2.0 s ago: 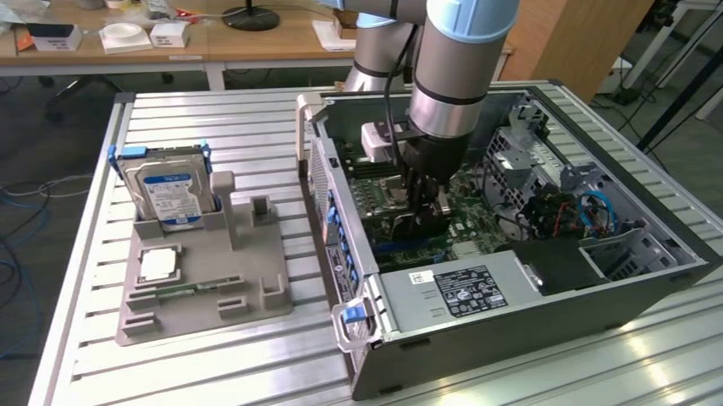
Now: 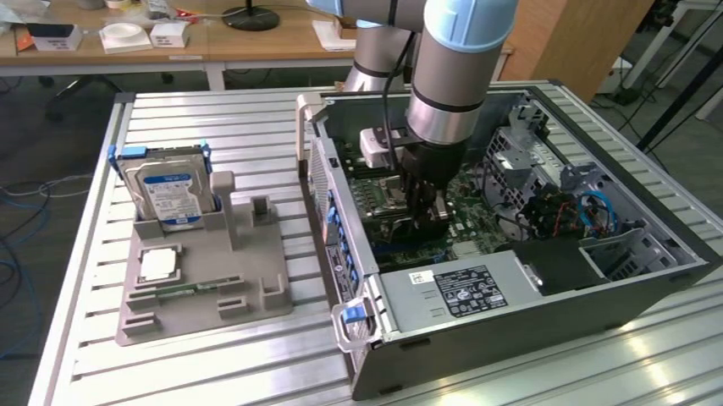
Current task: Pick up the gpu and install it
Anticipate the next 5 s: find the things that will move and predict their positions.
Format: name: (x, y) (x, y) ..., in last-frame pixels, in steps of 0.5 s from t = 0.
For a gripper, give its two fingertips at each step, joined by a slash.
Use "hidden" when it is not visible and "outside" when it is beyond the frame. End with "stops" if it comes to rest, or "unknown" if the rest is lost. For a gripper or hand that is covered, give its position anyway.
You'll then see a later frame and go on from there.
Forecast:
gripper: (410, 225)/(414, 233) (410, 225)/(414, 234) (410, 226)/(414, 234) (410, 226)/(414, 234) (410, 226)/(413, 235) (409, 221)/(416, 236) (411, 208)/(420, 229) (415, 207)/(420, 219) (417, 212)/(418, 214) stops

